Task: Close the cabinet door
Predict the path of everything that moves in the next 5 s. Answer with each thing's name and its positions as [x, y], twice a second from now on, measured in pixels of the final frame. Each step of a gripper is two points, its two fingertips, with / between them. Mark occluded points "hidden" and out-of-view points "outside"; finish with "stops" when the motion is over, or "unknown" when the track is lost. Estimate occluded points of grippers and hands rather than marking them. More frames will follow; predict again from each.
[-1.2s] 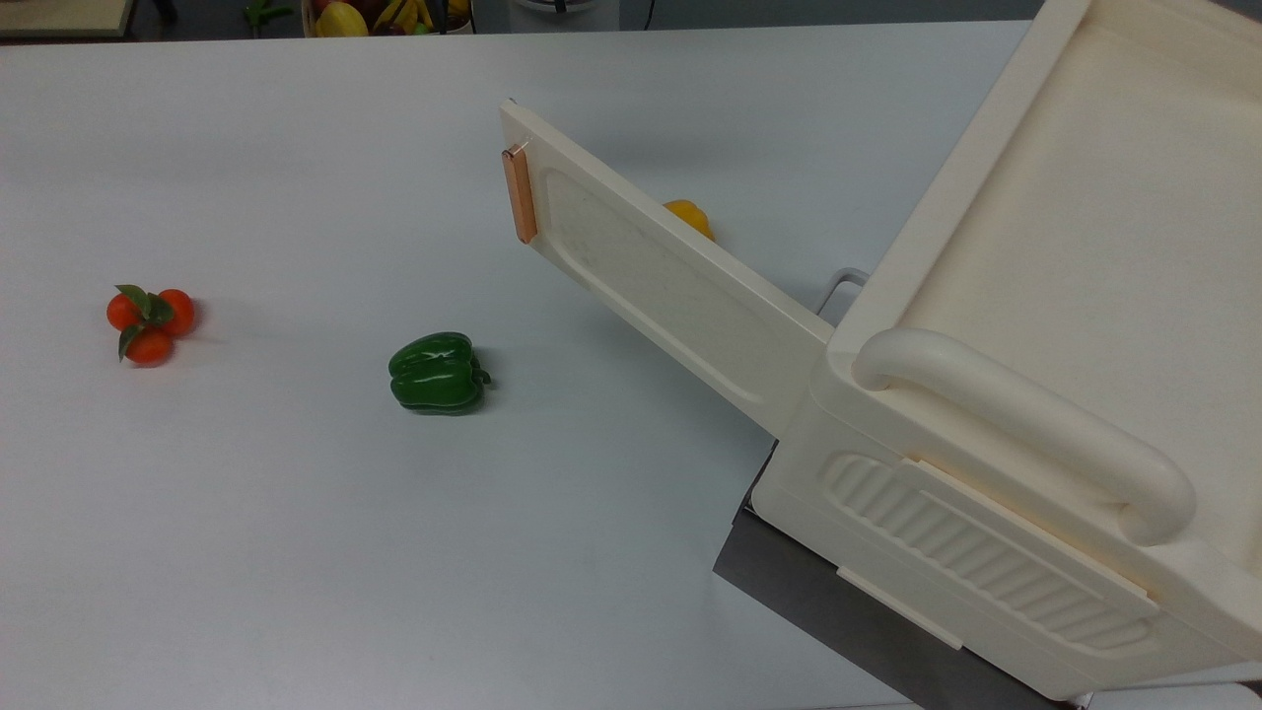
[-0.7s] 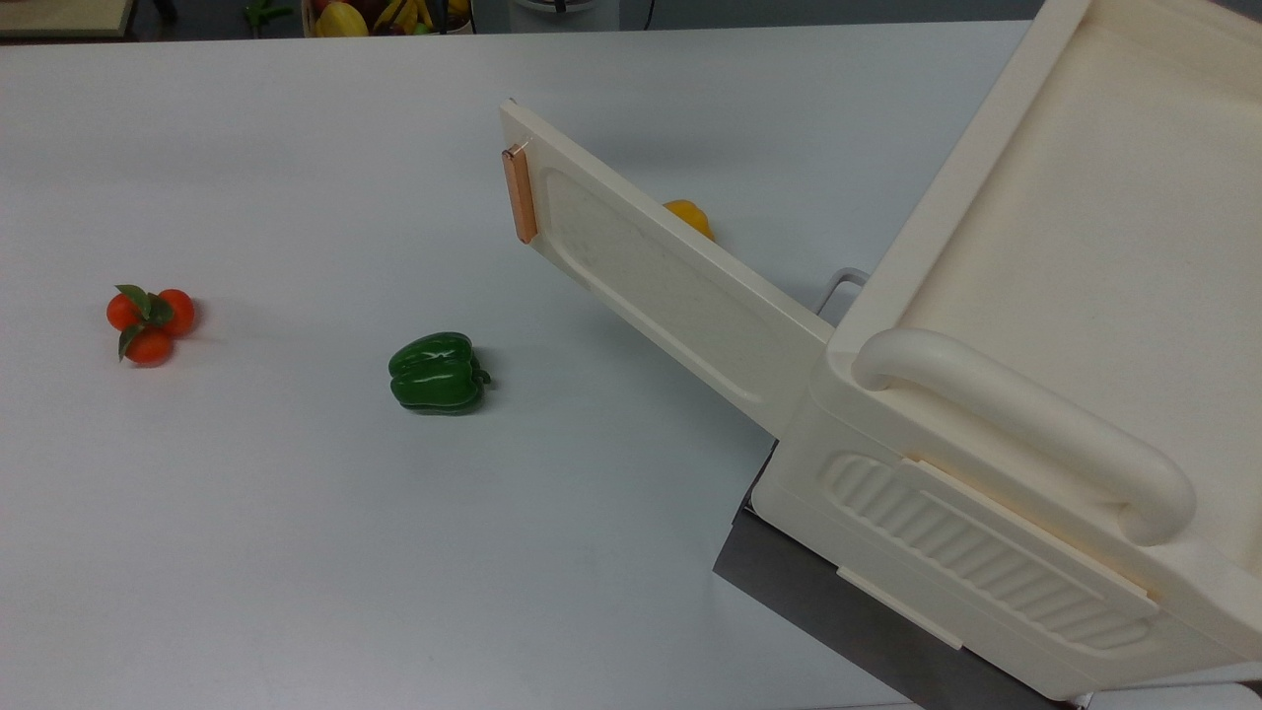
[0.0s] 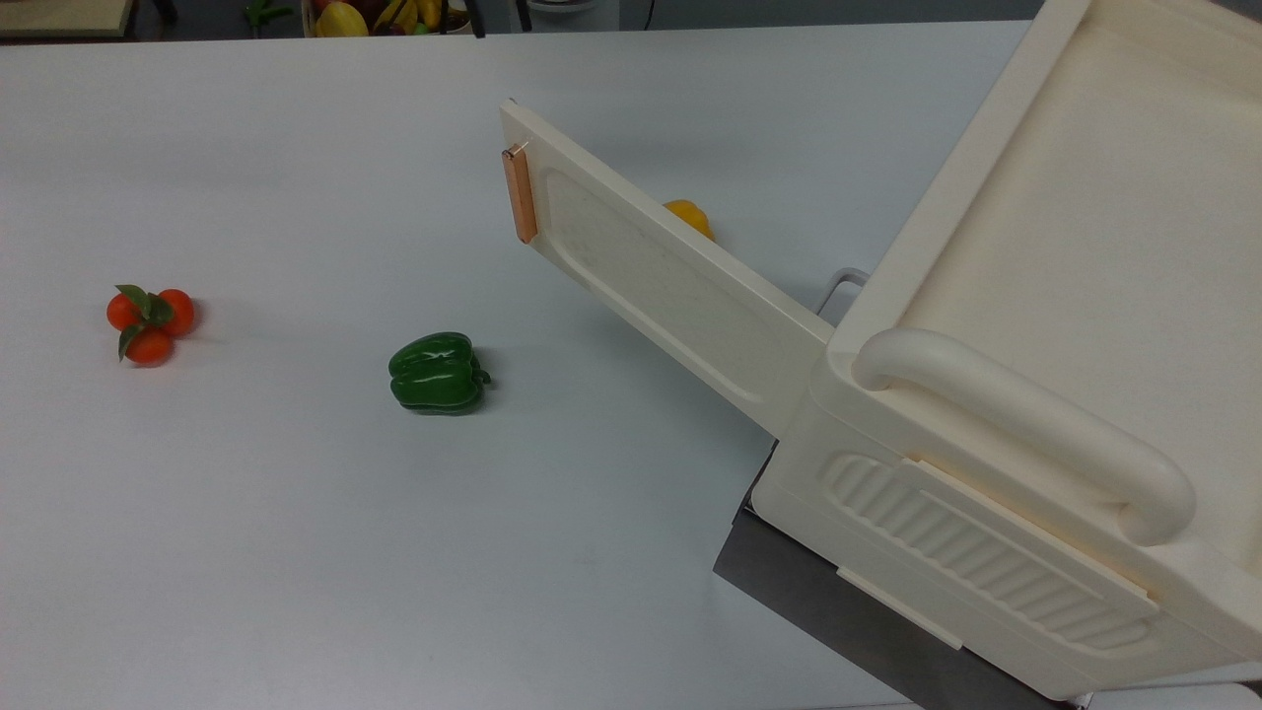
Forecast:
cream cabinet door with copper handle: [661, 276] [661, 276] [661, 276] [661, 276] [661, 276] [676, 265] [719, 247] [768, 233] [821, 232] [867, 241] [895, 252]
gripper: [482, 34]/[524, 28] [486, 43]/[487, 43] [376, 63]/[377, 63] [350, 180]/[351, 180] [478, 284]/[479, 283] [542, 285]/[543, 285] [623, 272]/[624, 272] [708, 255]/[709, 255] [794, 231]/[795, 231] [872, 210]/[873, 210] [915, 208]/[916, 208]

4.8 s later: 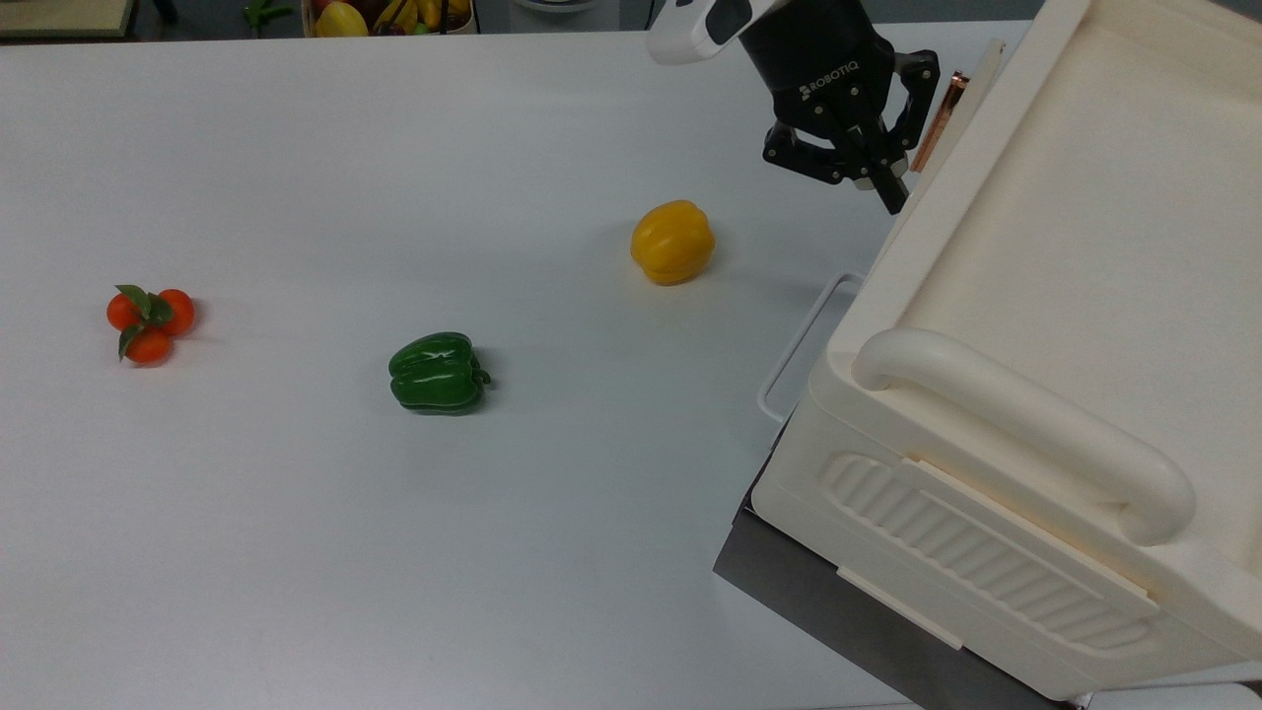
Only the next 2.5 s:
gripper: [903, 206]/[904, 206] [926, 208]/[927, 208] [887, 202]/[899, 197] [661, 84]/[730, 67] [546, 12]/[653, 13] [477, 25]/[587, 26]

